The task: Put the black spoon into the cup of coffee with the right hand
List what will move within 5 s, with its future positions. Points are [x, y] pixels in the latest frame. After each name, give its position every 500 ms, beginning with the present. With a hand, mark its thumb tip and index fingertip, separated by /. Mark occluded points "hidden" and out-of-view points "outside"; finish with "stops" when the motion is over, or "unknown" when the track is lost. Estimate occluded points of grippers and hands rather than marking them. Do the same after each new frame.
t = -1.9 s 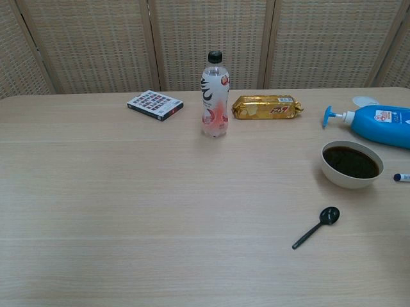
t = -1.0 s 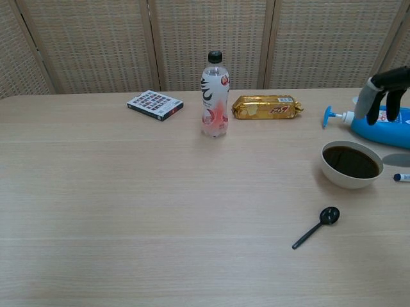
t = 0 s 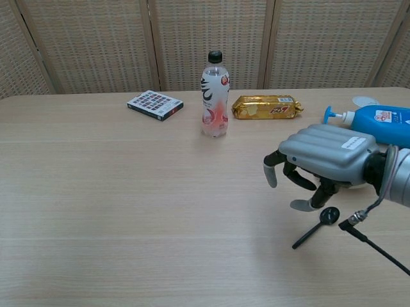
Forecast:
black plastic spoon: [318, 226] [318, 226] [318, 226] [318, 226] [315, 225] [314, 226] [314, 220] [311, 202] [314, 167] [318, 140] [329, 142]
right robot hand: [291, 205]/[274, 187] [296, 228]/[283, 216] [301, 240]/[290, 230] [304, 245]/[295, 238] [303, 244]/[298, 241] [303, 245]/[300, 242] [301, 237]/[297, 234] [296, 215]/[292, 211] [298, 162]/[295, 158] [305, 122]/[302, 119] [317, 124]/[315, 121]

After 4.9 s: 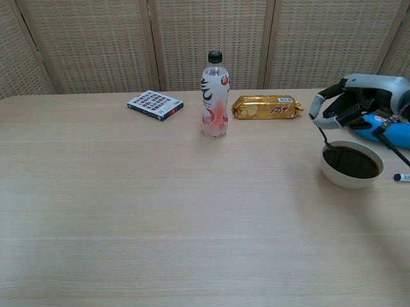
black plastic spoon: [325, 139] [342, 154] [346, 156] [347, 157] [340, 157] [349, 159] [345, 154] [338, 158] [343, 158] [345, 158] [340, 159]
right robot hand: [314, 121]/[312, 118] [329, 138]/[326, 134] [334, 140]/[331, 136] [335, 142]/[333, 138] [327, 144]/[325, 140] [336, 147]/[335, 143] [332, 141]/[330, 137] [323, 148]/[322, 145] [329, 147]/[328, 143] [332, 146]/[330, 143] [325, 152]/[324, 148]

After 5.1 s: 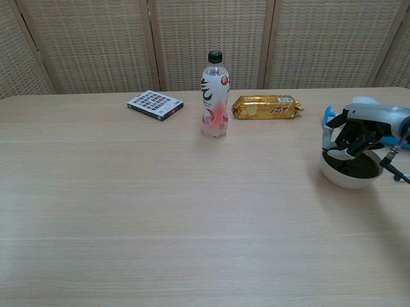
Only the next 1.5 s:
right robot hand: [327, 153]/[326, 149] [332, 153]/[331, 148] [335, 150]/[327, 130] outside

